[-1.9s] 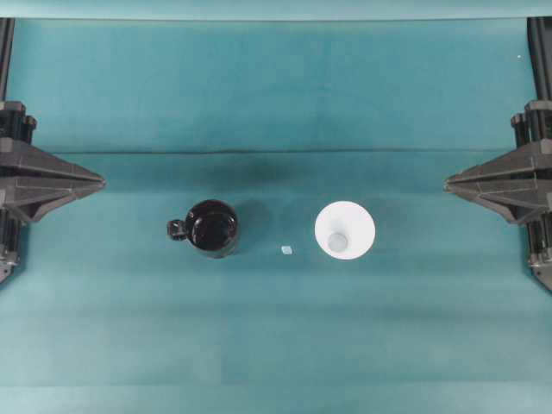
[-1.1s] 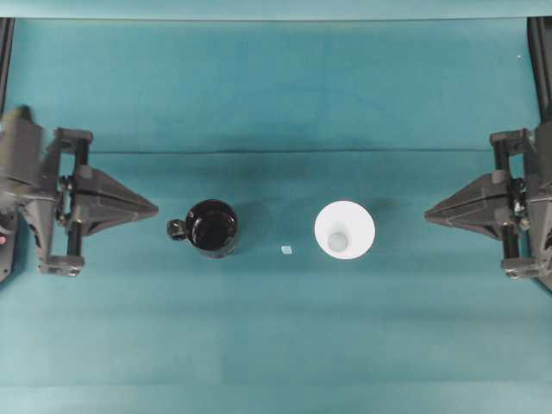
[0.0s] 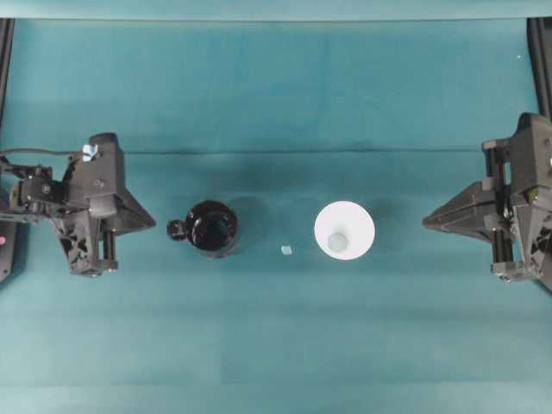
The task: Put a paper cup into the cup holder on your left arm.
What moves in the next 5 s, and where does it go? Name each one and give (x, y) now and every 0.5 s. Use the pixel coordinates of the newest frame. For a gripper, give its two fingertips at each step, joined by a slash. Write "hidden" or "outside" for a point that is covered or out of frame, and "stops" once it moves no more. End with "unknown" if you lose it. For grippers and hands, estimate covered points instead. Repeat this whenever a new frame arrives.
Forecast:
black cup holder with handle: (210, 229) (210, 229) (210, 229) (210, 228) (215, 227) (238, 226) (260, 225) (277, 226) stops
robot's left gripper: (155, 220)/(155, 224) (152, 205)/(154, 254) (174, 211)/(176, 258) (180, 208)/(183, 254) (184, 220)/(185, 236) (196, 217)/(197, 233) (236, 212)/(237, 229) (251, 218)/(252, 234) stops

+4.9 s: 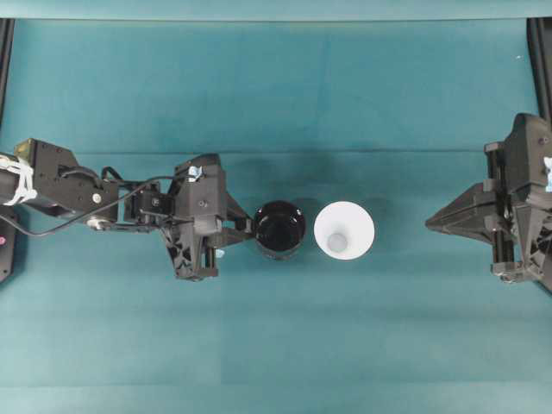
white paper cup: (344, 230) (344, 230) (344, 230) (344, 230) (344, 230) (344, 230) (344, 230) (344, 233) (326, 225) (308, 218) (289, 210)
robot's left gripper: (252, 221)/(252, 237) (255, 207)/(257, 253) (248, 207)/(250, 255) (236, 202)/(238, 253) (210, 203)/(212, 254) stops
robot's right gripper: (433, 226)/(433, 223) (433, 226)/(433, 224) (436, 223)/(436, 219) (418, 230)/(421, 205) (349, 240)/(359, 185) (343, 220)/(358, 171) (339, 230)/(351, 185) (342, 210)/(342, 209) (366, 205)/(366, 205) (325, 183)/(325, 183) (295, 188)/(295, 188)

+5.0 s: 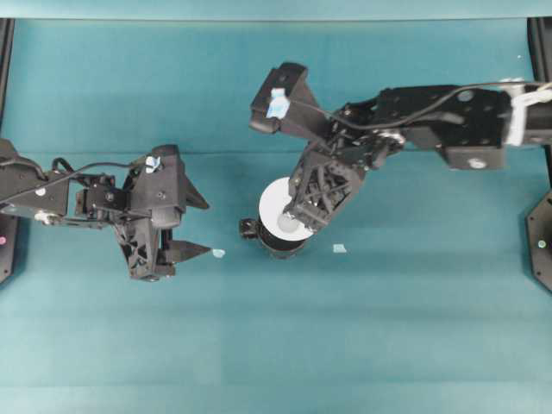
white paper cup: (288, 210) (285, 220) (284, 227) (286, 227) (281, 223) (282, 219) stops
robot's right gripper: (294, 189)/(294, 189) (291, 196)/(291, 196) (289, 208)/(289, 207) (288, 208)/(290, 205) (281, 228)/(300, 189) (281, 224)/(300, 183) (281, 224)/(301, 183) (284, 228)/(303, 185) (311, 232)/(326, 185) (342, 234)/(353, 185) (353, 242)/(364, 192)

